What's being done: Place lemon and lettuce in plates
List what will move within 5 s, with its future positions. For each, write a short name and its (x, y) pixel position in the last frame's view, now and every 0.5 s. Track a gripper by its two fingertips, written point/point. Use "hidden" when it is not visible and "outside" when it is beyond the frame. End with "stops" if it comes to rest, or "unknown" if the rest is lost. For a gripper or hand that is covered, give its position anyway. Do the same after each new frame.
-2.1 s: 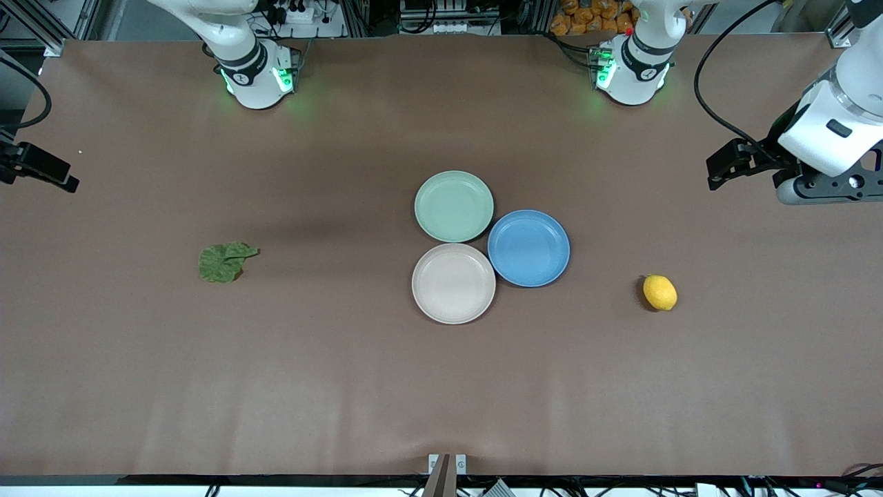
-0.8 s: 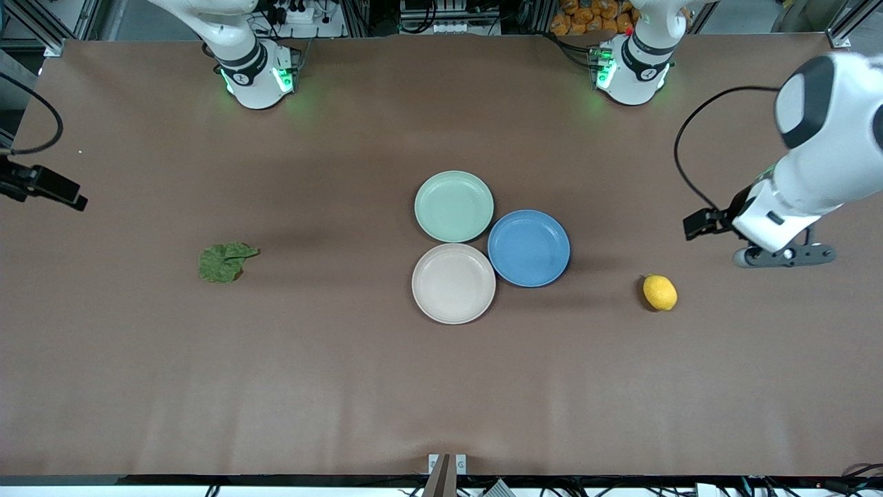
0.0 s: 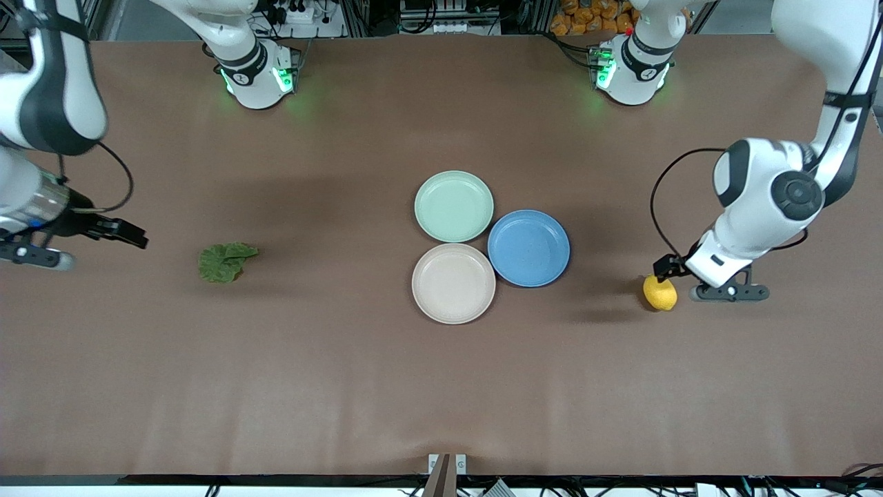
yellow lemon: (660, 293) (660, 293) (660, 293) (660, 293) (660, 293) (653, 297) (617, 305) hidden hidden hidden hidden
green lettuce leaf: (226, 262) (226, 262) (226, 262) (226, 262) (226, 262) (226, 260) (228, 258) (231, 256) (256, 251) (319, 236) (370, 216)
robot's left gripper: (660, 279)/(701, 279) (645, 292)/(683, 294) (645, 296)/(683, 299) (646, 298)/(677, 300) (646, 298)/(673, 300) (639, 302)/(666, 305) (606, 313)/(635, 320) (522, 309)/(551, 317) (456, 291)/(484, 296) (438, 284)/(464, 286) (440, 286)/(468, 289)
robot's right gripper: (99, 236)/(142, 244) (149, 246)/(186, 253) (181, 256)/(215, 262) (194, 261)/(226, 266) (202, 265)/(233, 270) (210, 268)/(229, 271) (216, 268)/(216, 269) (202, 262)/(203, 262) (239, 261)/(240, 261) (314, 241)/(314, 241) (361, 218)/(361, 218)

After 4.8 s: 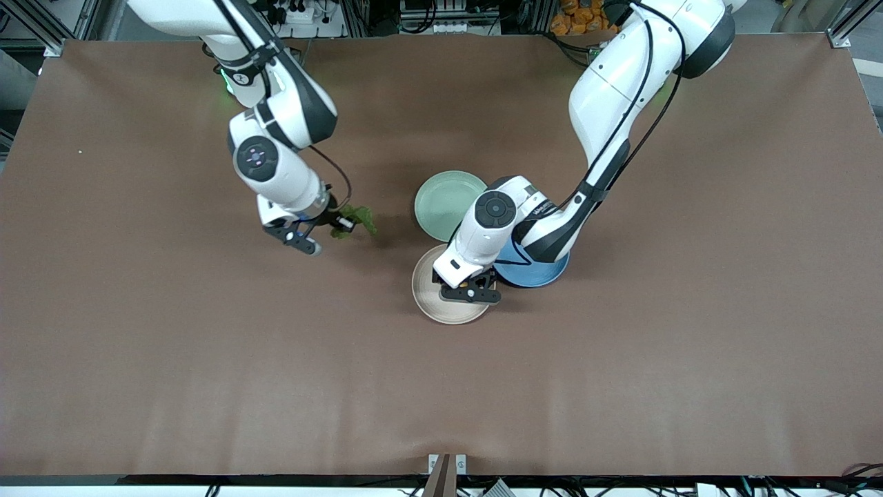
green lettuce leaf: (353, 221) (393, 208) (426, 202) (437, 197) (439, 202) stops
robot's left gripper: (441, 286)/(466, 288) (437, 288)/(473, 291) (470, 304)/(510, 303) (548, 320)/(594, 316) (625, 305)/(675, 301) (674, 268)/(731, 263) (702, 243)/(761, 236) (713, 229)/(772, 224) (720, 205)/(782, 208) (730, 201)/(794, 205) (735, 193)/(795, 196)
robot's right gripper: (341, 227)/(342, 228) (386, 210)/(386, 211) (417, 206)/(417, 207) (429, 201)/(433, 203) (425, 192)/(451, 203) (398, 199)/(430, 216) (335, 223)/(369, 238) (263, 245)/(299, 258) (181, 255)/(219, 263) (113, 242)/(155, 247) (55, 206)/(103, 213)

